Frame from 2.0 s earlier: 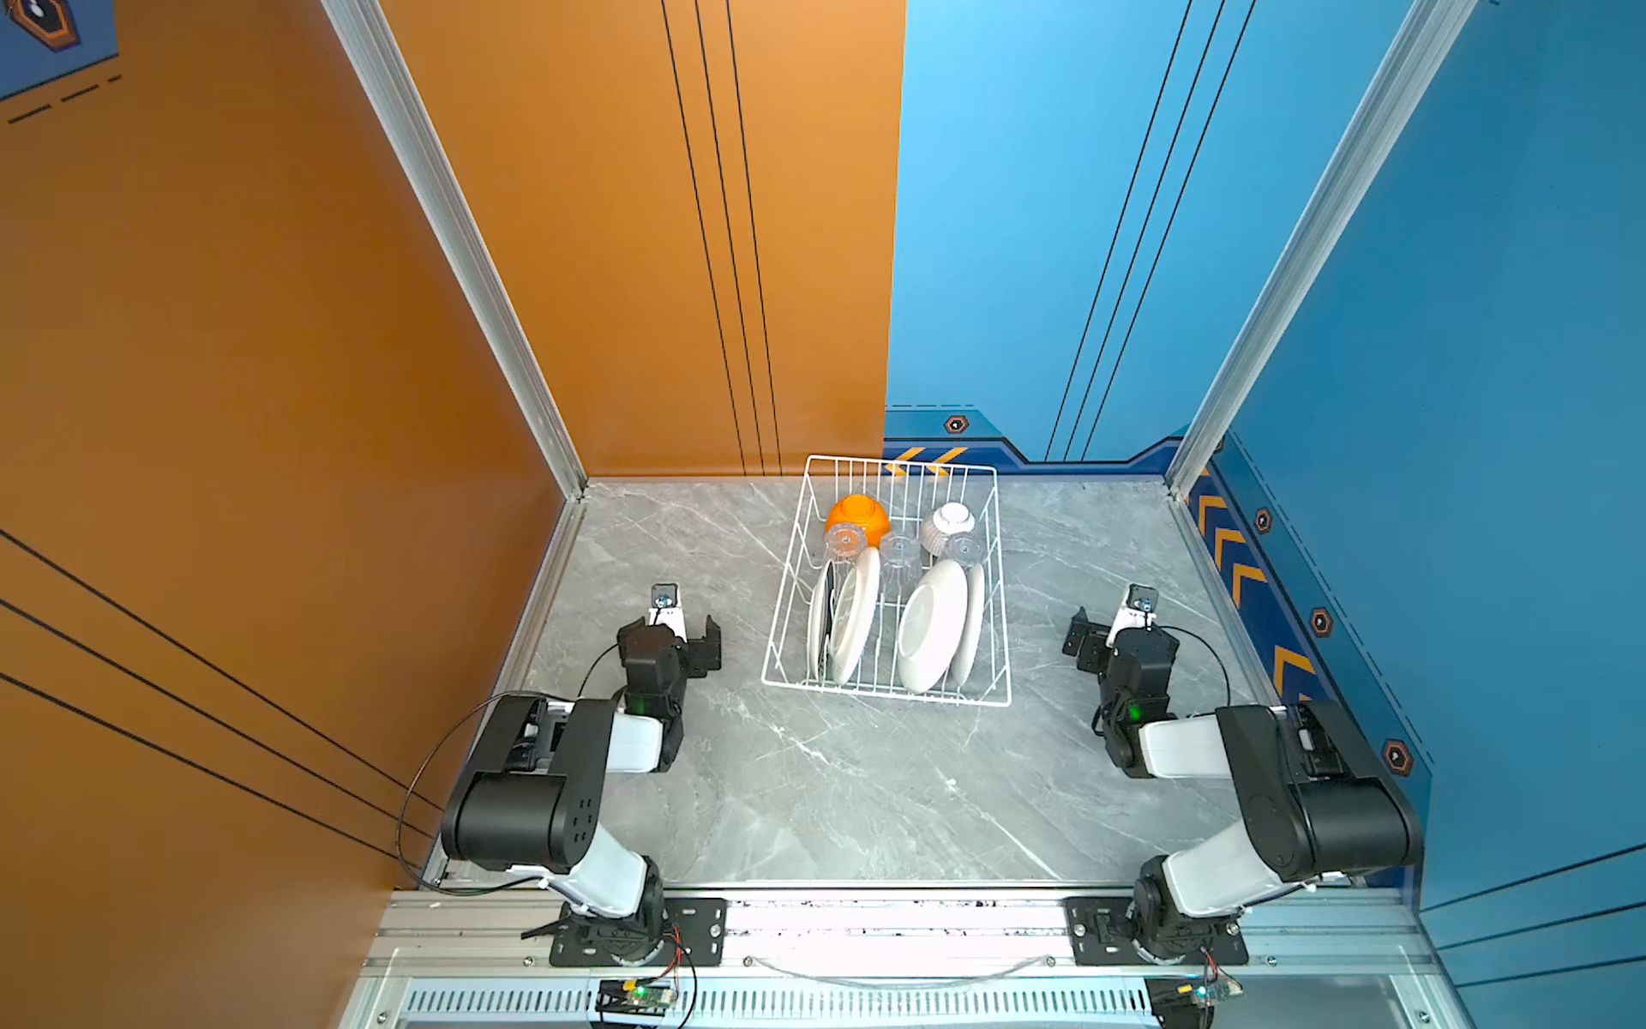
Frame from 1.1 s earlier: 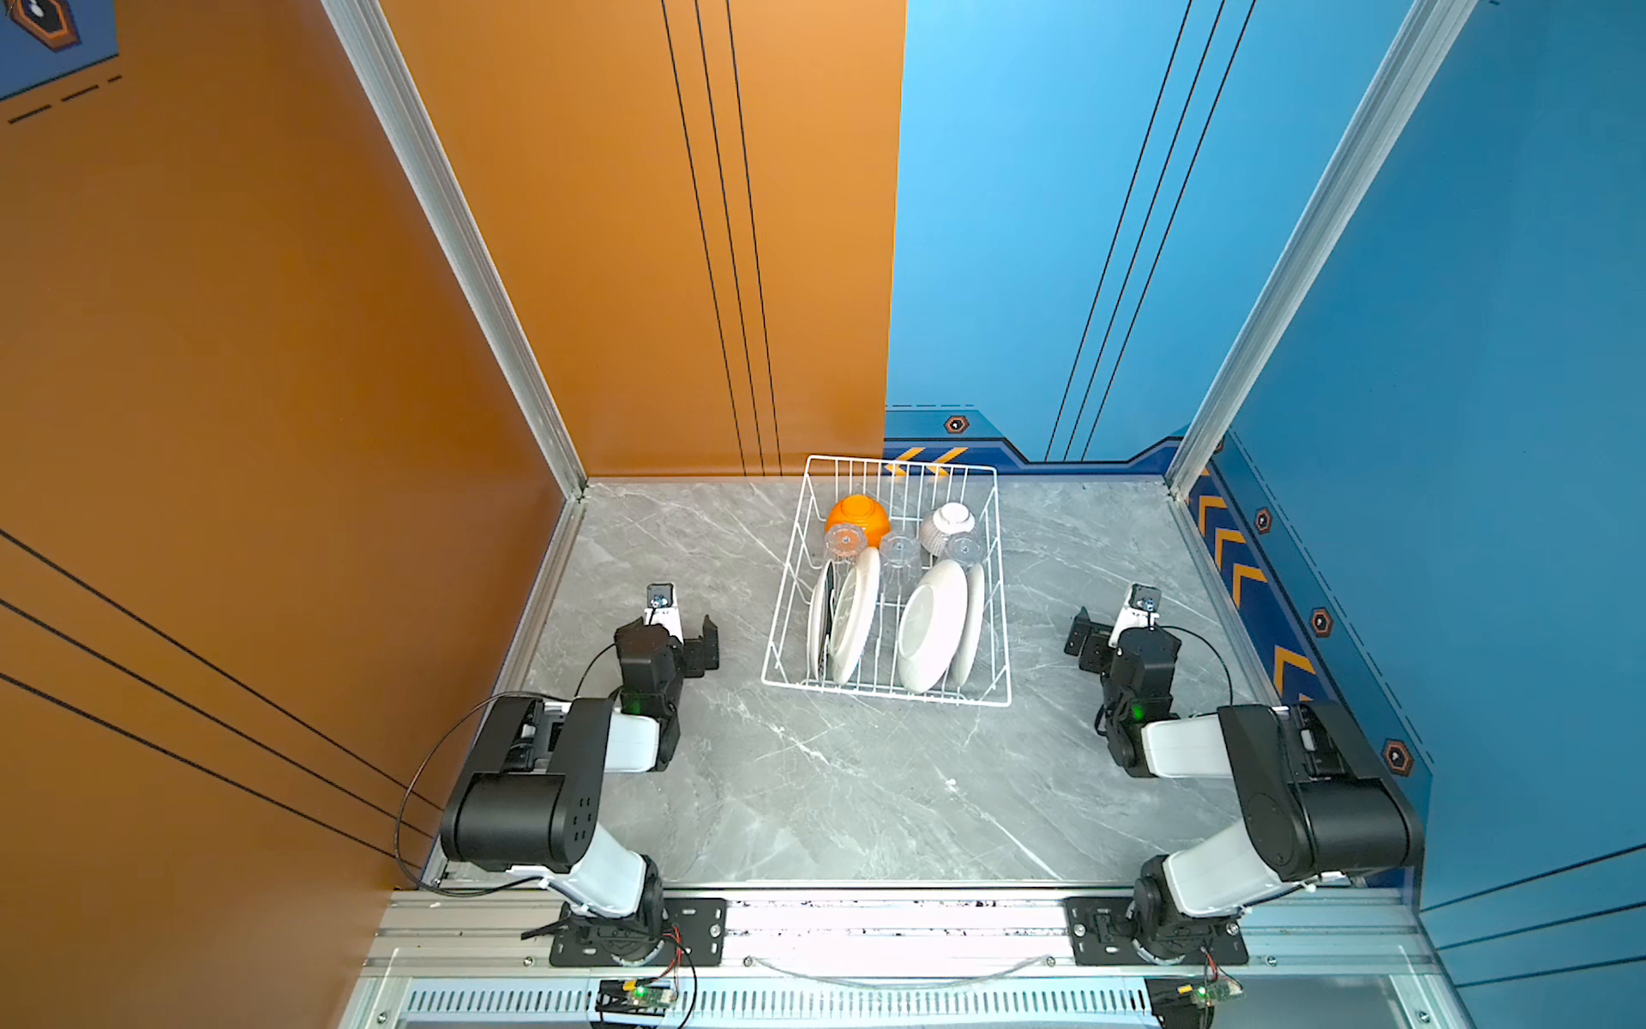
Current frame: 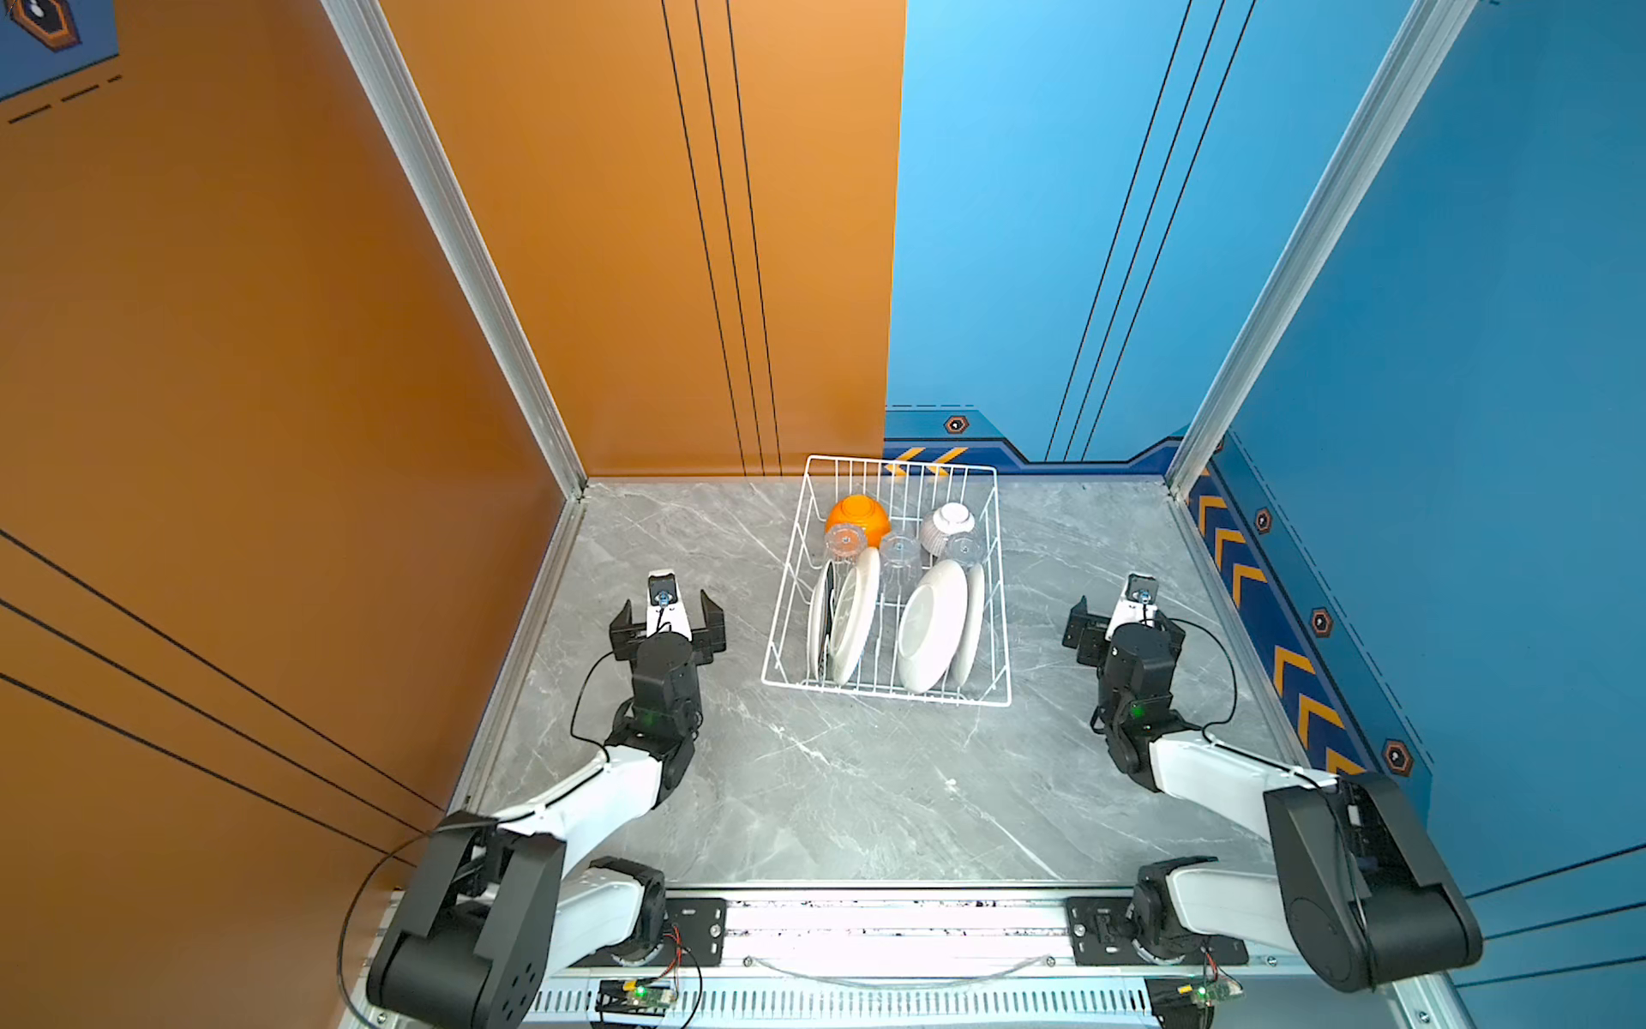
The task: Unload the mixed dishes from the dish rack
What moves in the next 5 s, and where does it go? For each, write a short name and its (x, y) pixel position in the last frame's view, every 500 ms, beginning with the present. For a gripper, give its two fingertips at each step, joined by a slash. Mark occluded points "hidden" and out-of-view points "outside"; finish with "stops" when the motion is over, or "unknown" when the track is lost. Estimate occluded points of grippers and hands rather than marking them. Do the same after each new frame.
white plate with watermelon pattern: (854, 615) (854, 615) (854, 615) (854, 615) (854, 615) (854, 615) (856, 615) (871, 615) (880, 615) (882, 608) (882, 571)
green-rimmed plate: (820, 620) (820, 620) (820, 620) (820, 620) (820, 620) (821, 620) (823, 620) (842, 622) (854, 625) stops
white wire dish rack: (890, 581) (890, 581) (890, 581) (890, 581) (890, 581) (890, 581) (895, 581) (910, 579) (921, 579) stops
large plain white plate: (931, 625) (931, 625) (931, 625) (931, 625) (931, 625) (931, 625) (934, 625) (953, 621) (967, 617) stops
smaller plain white plate: (967, 625) (967, 625) (967, 625) (967, 625) (967, 625) (968, 625) (975, 628) (996, 621) (1013, 617) stops
robot's left gripper: (632, 603)/(702, 594) (672, 618)/(745, 615) (702, 606)/(775, 609) (715, 614)/(787, 623) stops
robot's right gripper: (1085, 601)/(1155, 615) (1093, 592)/(1166, 611) (968, 603)/(1035, 600) (869, 610)/(919, 604) (856, 608)/(882, 607) (854, 600)/(874, 601) (855, 598)/(865, 599) (863, 593)/(871, 593) (872, 592)/(880, 593) (875, 589)/(883, 589) (874, 579)/(882, 579)

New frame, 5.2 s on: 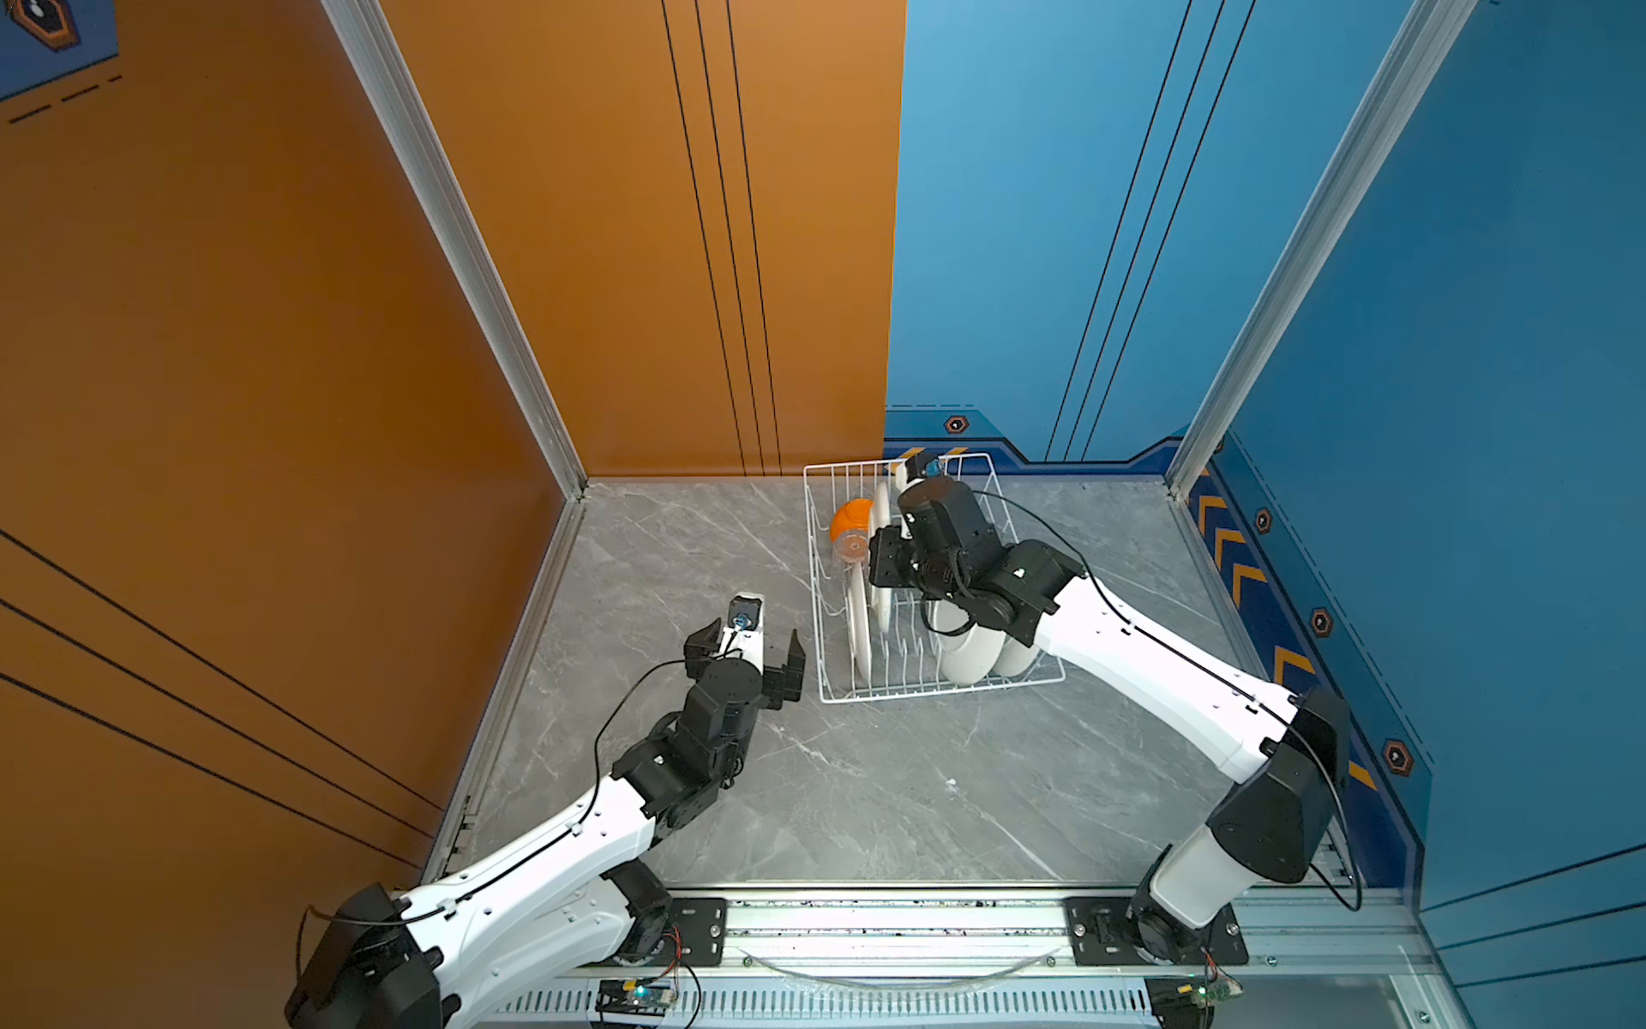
white plate with watermelon pattern: (882, 553) (892, 535) (896, 527) (907, 527) (927, 527) (935, 527) (935, 527) (934, 527) (930, 530) (929, 538) (921, 545)
robot's left gripper: (723, 622)/(794, 634) (723, 621)/(794, 632) (800, 604)/(870, 633) (892, 597)/(941, 625) (891, 573)/(945, 596) (907, 560)/(937, 574) (899, 551)/(913, 557) (901, 546)/(913, 551) (895, 544)/(904, 547) (900, 551)/(909, 555) (891, 556)/(899, 561)
robot's right gripper: (873, 543)/(880, 543) (886, 521)/(893, 522) (891, 510)/(898, 511) (894, 508)/(900, 510) (940, 502)/(947, 504) (941, 511)/(946, 514) (941, 507)/(946, 511) (947, 504)/(952, 509) (940, 500)/(945, 506) (945, 474)/(971, 504) (960, 469)/(986, 501)

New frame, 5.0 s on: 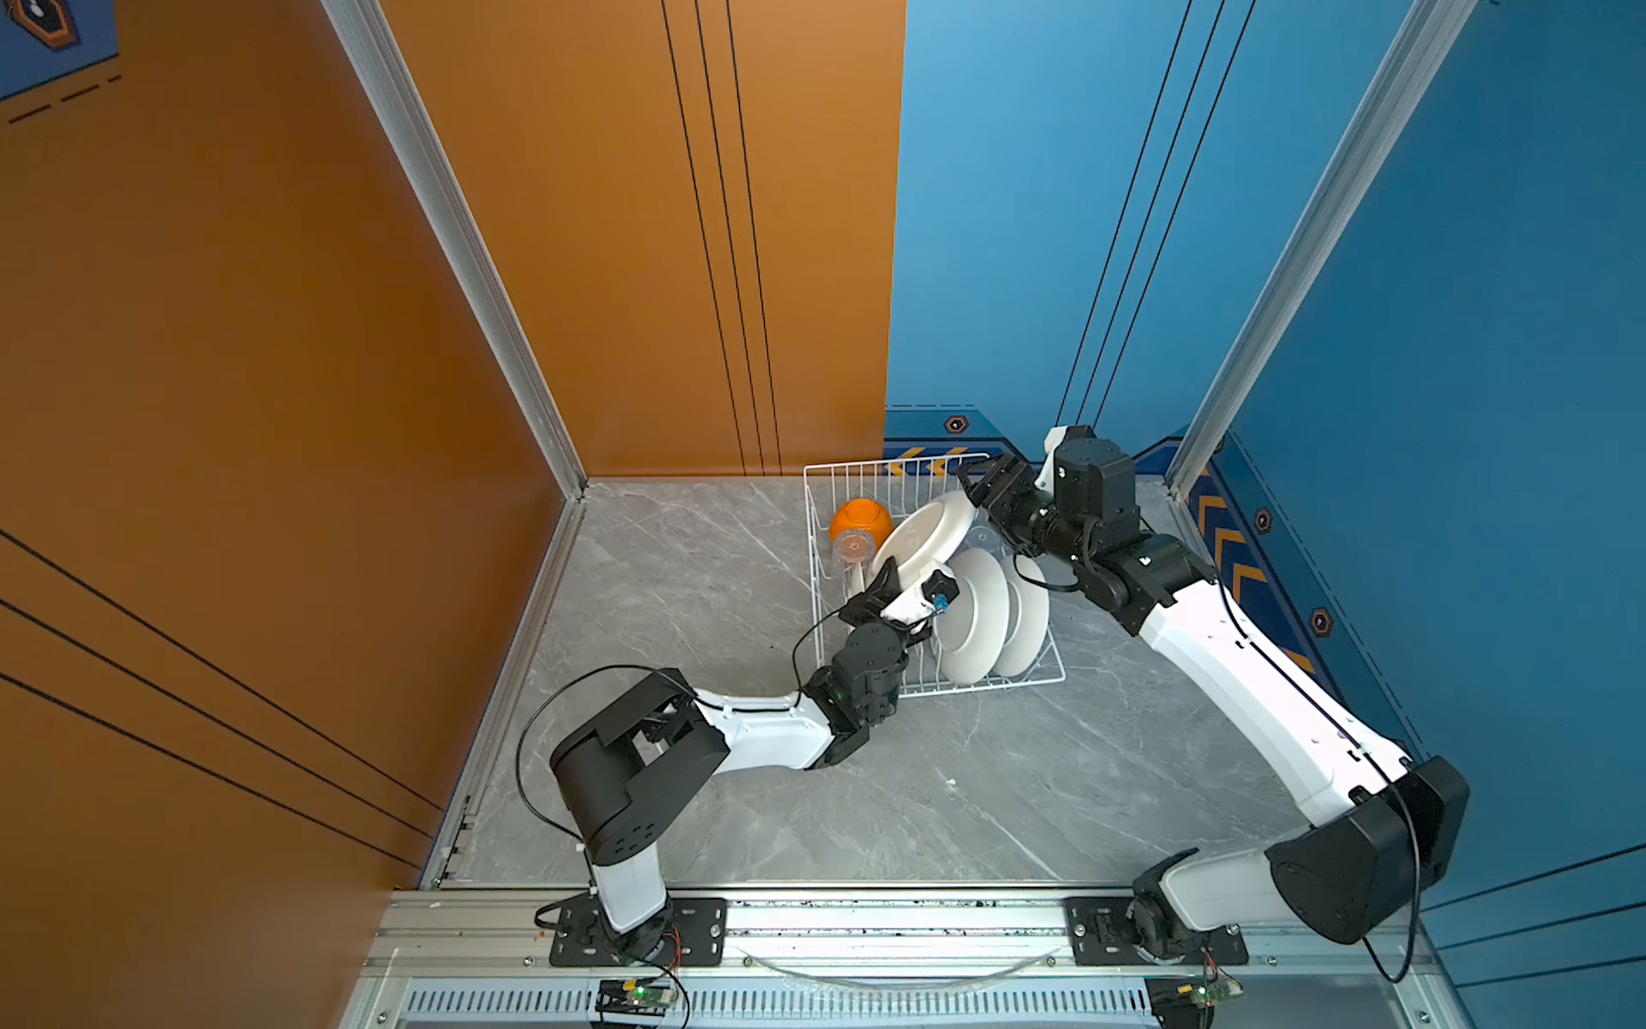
white plate with watermelon pattern: (921, 545) (878, 502) (769, 476) (684, 557) (683, 638) (691, 660) stops
robot's left gripper: (891, 556)/(899, 561) (866, 516)/(876, 520) (728, 489)/(739, 488) (661, 580)/(670, 576) (660, 672)/(667, 665) (676, 686)/(680, 679) (672, 695)/(685, 669) (646, 710)/(690, 664) (651, 718)/(700, 678) (653, 714)/(702, 674) (648, 693)/(700, 658)
robot's right gripper: (960, 469)/(986, 501) (967, 479)/(995, 508) (977, 524)/(1010, 546) (949, 564)/(990, 571) (929, 601)/(972, 601) (897, 628)/(941, 625) (871, 616)/(916, 615) (908, 573)/(952, 582) (878, 604)/(923, 607) (869, 636)/(916, 633) (864, 625)/(908, 624)

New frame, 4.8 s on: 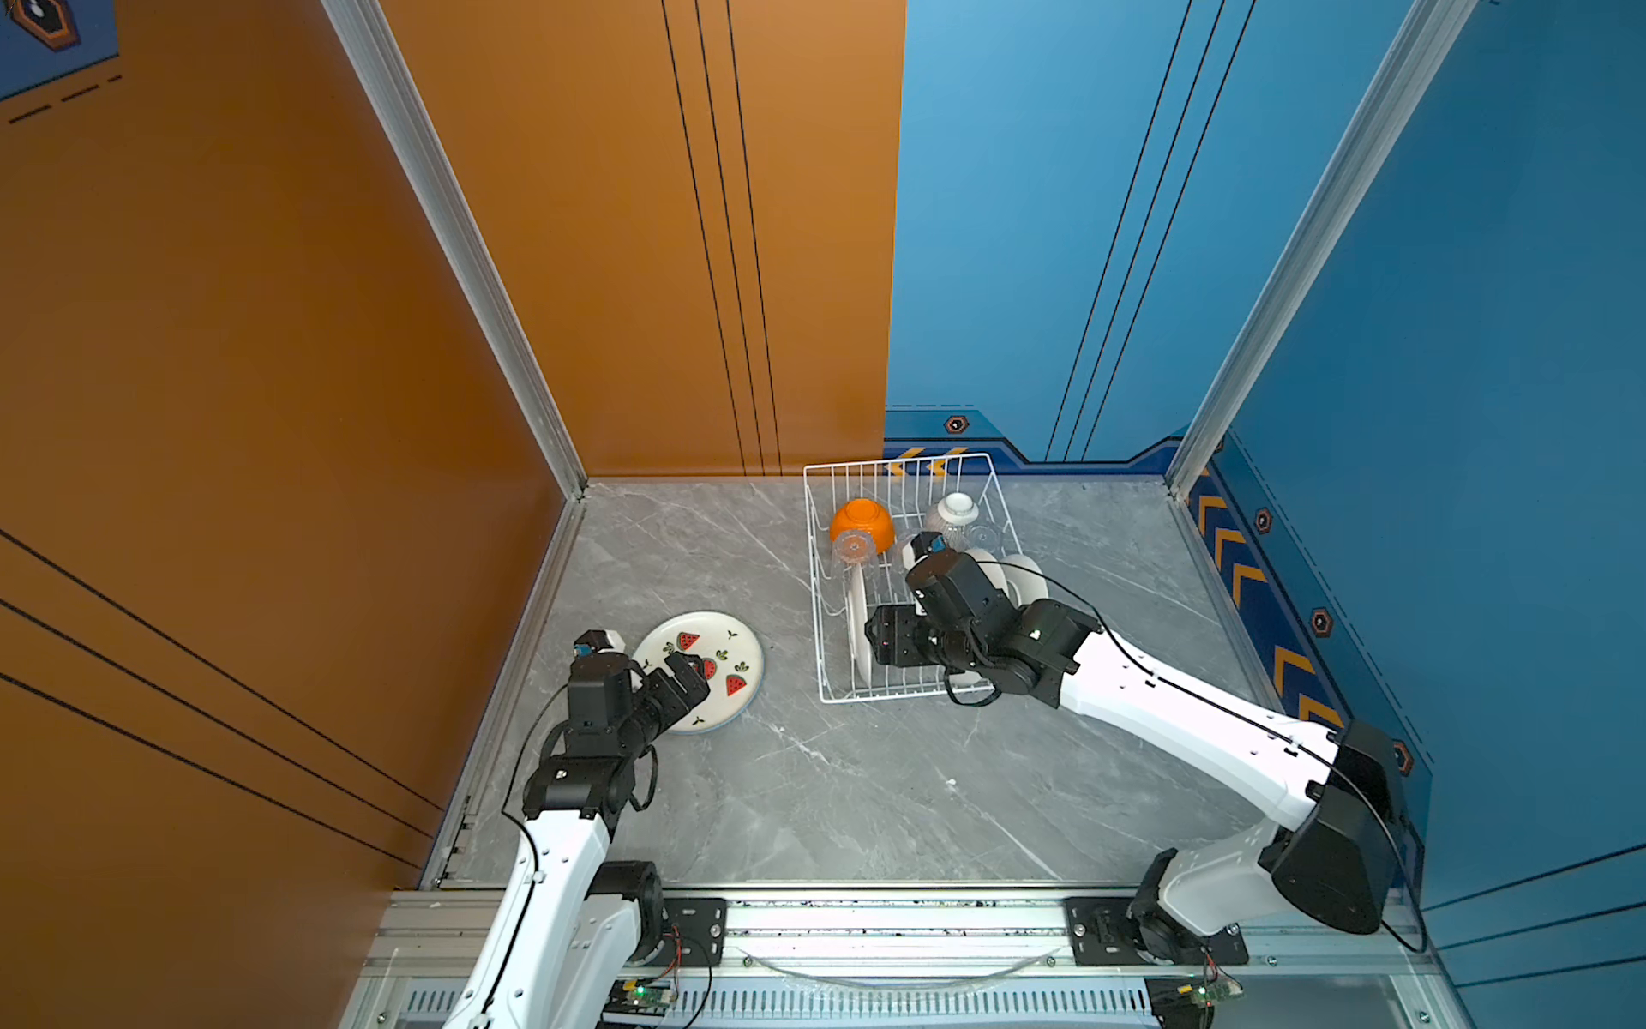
green-rimmed plate: (859, 625) (859, 625) (859, 625) (859, 625) (859, 625) (860, 625) (863, 625) (864, 625) (861, 616) (868, 588) (887, 573)
robot's left gripper: (648, 699)/(698, 661) (652, 687)/(704, 653) (676, 670)/(729, 641) (690, 658)/(746, 636) (685, 659)/(743, 639) (684, 661)/(742, 640) (682, 660)/(740, 639) (682, 664)/(739, 642) (681, 666)/(740, 646) (705, 647)/(767, 645) (760, 632)/(824, 650)
robot's right gripper: (867, 629)/(914, 627) (853, 627)/(894, 627) (847, 620)/(880, 619) (854, 614)/(881, 614) (853, 604)/(873, 604) (853, 602)/(865, 602) (854, 589)/(863, 590) (861, 591)/(872, 592) (855, 585)/(859, 585) (851, 565)/(855, 566) (884, 535)/(887, 536)

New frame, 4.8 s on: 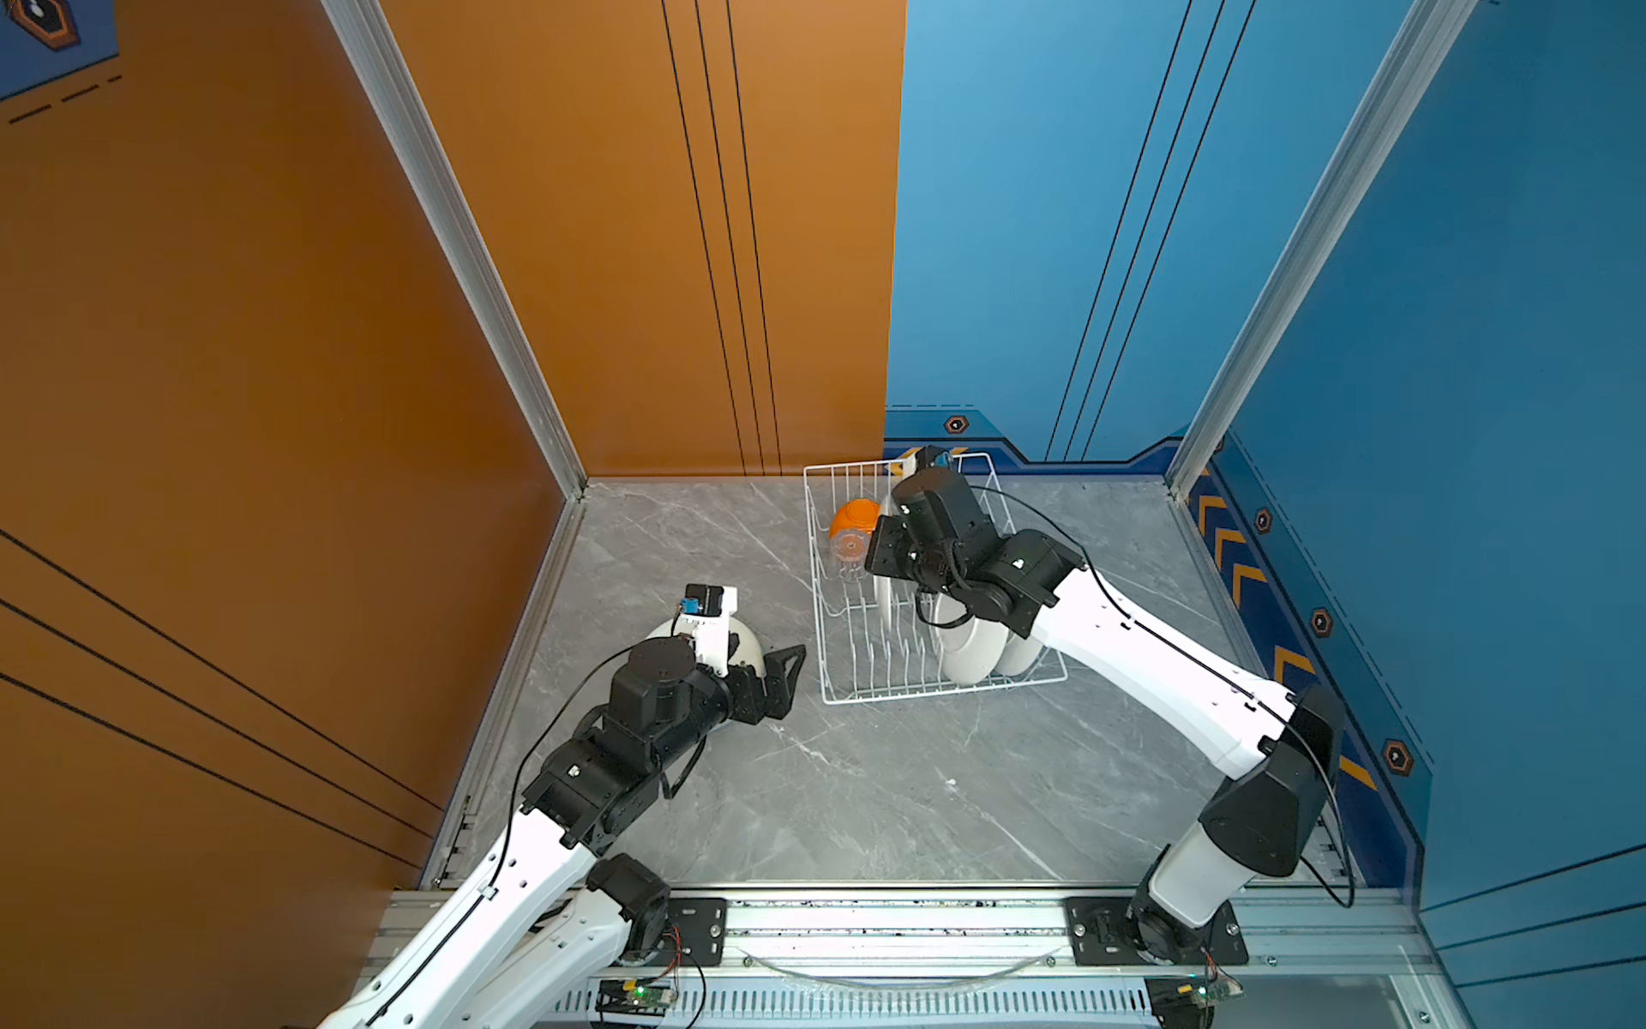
robot's left gripper: (740, 639)/(803, 651) (791, 606)/(858, 631) (820, 592)/(886, 620) (844, 595)/(907, 627) (855, 599)/(901, 621) (866, 595)/(901, 614) (866, 595)/(886, 605) (857, 595)/(869, 601) (851, 589)/(854, 591) stops
robot's right gripper: (876, 536)/(880, 537) (889, 540)/(892, 542) (903, 530)/(906, 532) (904, 532)/(907, 534) (911, 531)/(914, 533) (907, 536)/(910, 539) (901, 537)/(903, 540) (897, 538)/(899, 540) (895, 528)/(902, 540) (895, 521)/(906, 540) (907, 516)/(922, 542)

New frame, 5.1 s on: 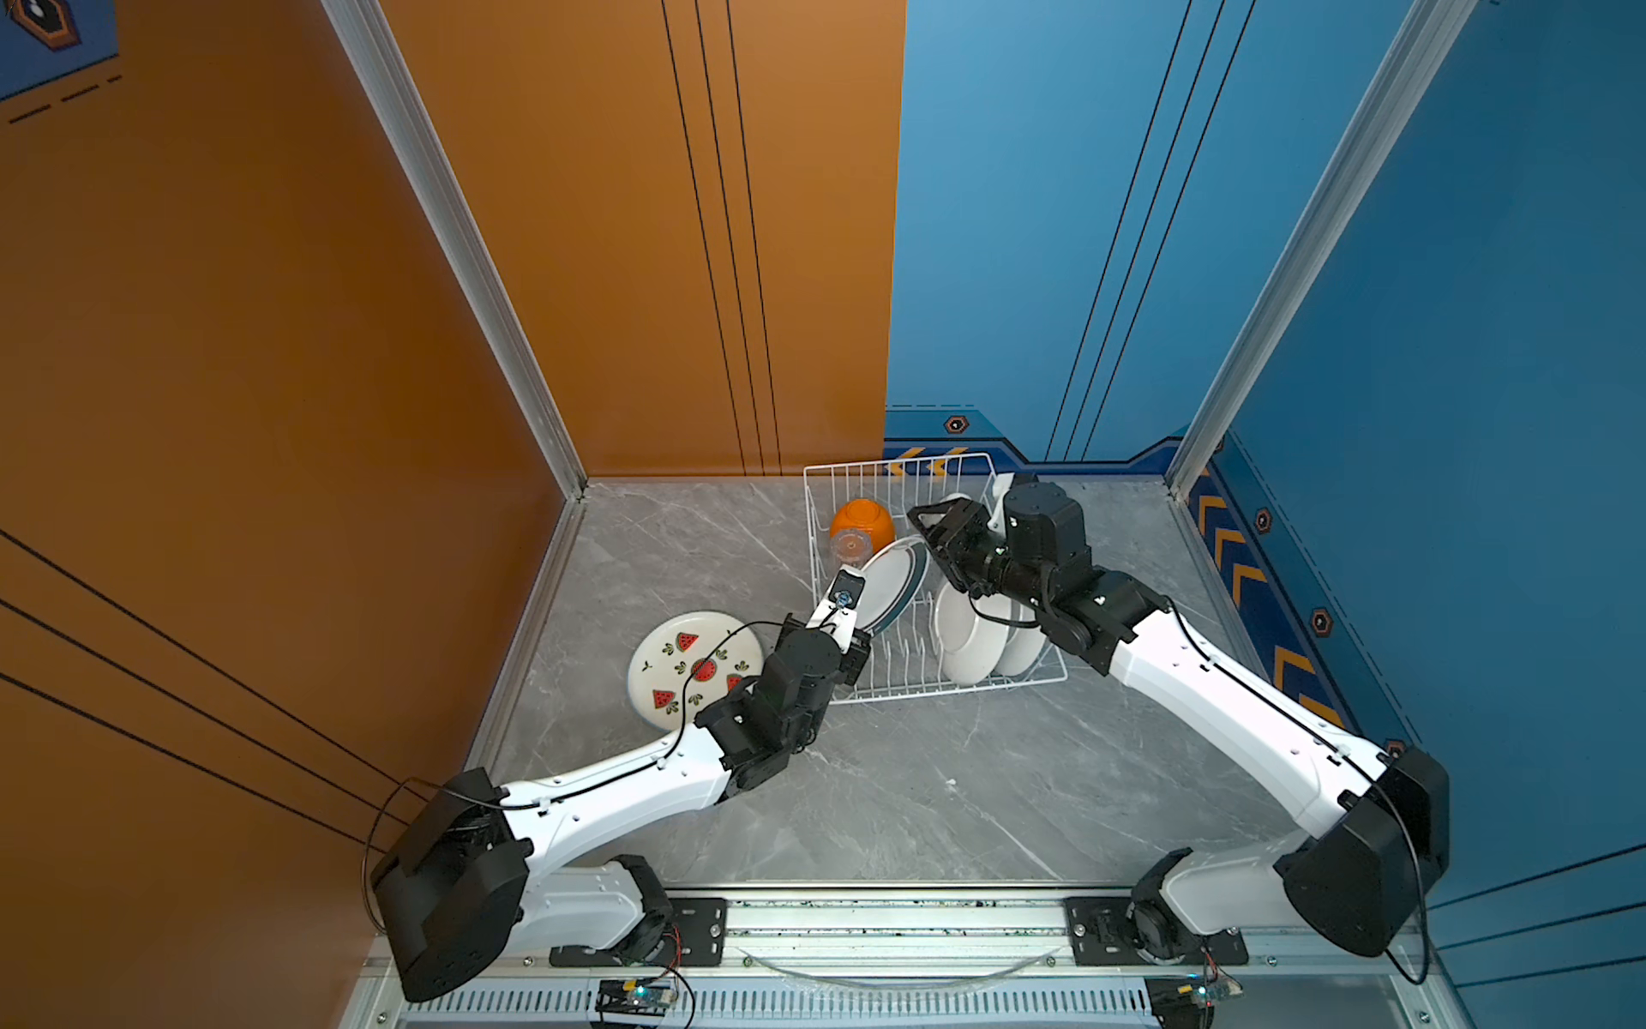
green-rimmed plate: (887, 587) (818, 551) (712, 566) (694, 655) (694, 672) stops
robot's left gripper: (842, 594)/(845, 596) (772, 564)/(776, 565) (665, 594)/(669, 592) (651, 686)/(654, 684) (651, 705)/(653, 702) (652, 707)/(654, 704) (652, 706)/(654, 704) (644, 710)/(659, 691) (629, 720)/(669, 671) (645, 701)/(683, 657) (668, 694)/(712, 661)
robot's right gripper: (911, 513)/(927, 540) (941, 528)/(968, 554) (981, 579)/(1027, 598) (984, 612)/(1033, 627) (984, 638)/(1035, 651) stops

